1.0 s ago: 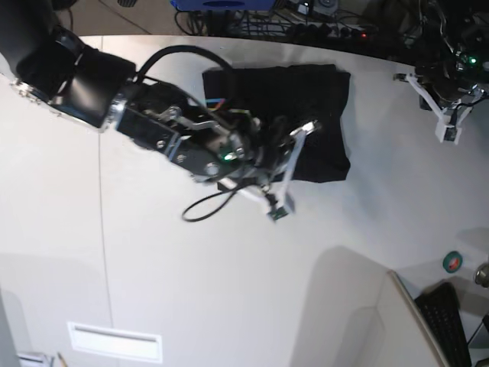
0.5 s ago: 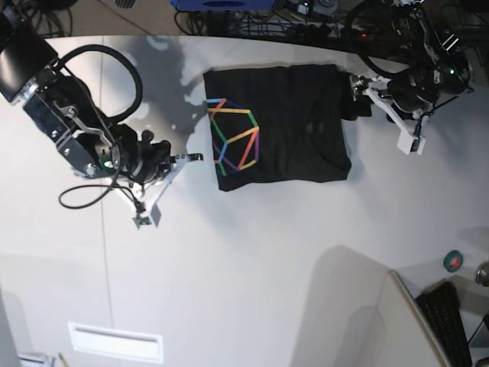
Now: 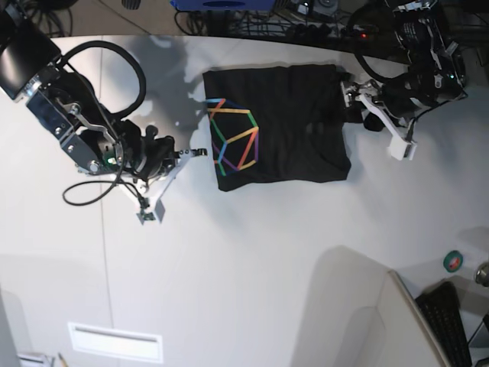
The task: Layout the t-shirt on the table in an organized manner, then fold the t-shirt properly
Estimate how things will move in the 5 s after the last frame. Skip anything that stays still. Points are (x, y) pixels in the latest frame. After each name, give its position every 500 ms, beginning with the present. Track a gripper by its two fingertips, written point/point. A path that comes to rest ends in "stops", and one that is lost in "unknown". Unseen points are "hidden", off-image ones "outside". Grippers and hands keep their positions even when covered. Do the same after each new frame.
black t-shirt with colorful print: (278, 125) (280, 124) (281, 123) (271, 138) (261, 153) (255, 154) (251, 146) (249, 140) stops
robot's left gripper: (363, 130)/(326, 125) (345, 127)/(310, 127) (324, 119)/(319, 118) (316, 140)/(311, 136) (287, 199)/(284, 192) (240, 192)/(240, 185) (248, 184)/(247, 177) (249, 181)/(249, 174) (249, 193)/(248, 166) (262, 237)/(251, 189) (345, 175)/(345, 175)
robot's right gripper: (173, 174)/(173, 174) (167, 169)/(166, 169) (167, 172)/(166, 172) (128, 185)/(128, 185) (51, 175)/(51, 175) (48, 165)/(48, 165) (47, 160)/(47, 159) (51, 159)/(51, 159) (54, 158)/(54, 158) (54, 154)/(54, 154) (51, 161)/(51, 161)

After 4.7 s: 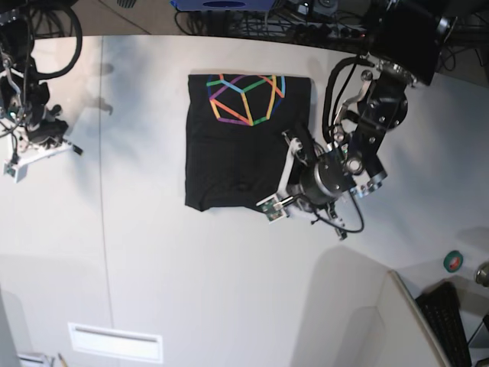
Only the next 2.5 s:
robot's left gripper: (290, 202)/(288, 199) (350, 137)/(350, 137) (356, 23)/(356, 23) outside outside unknown
robot's right gripper: (52, 155)/(52, 154) (48, 140)/(48, 140) outside outside outside unknown

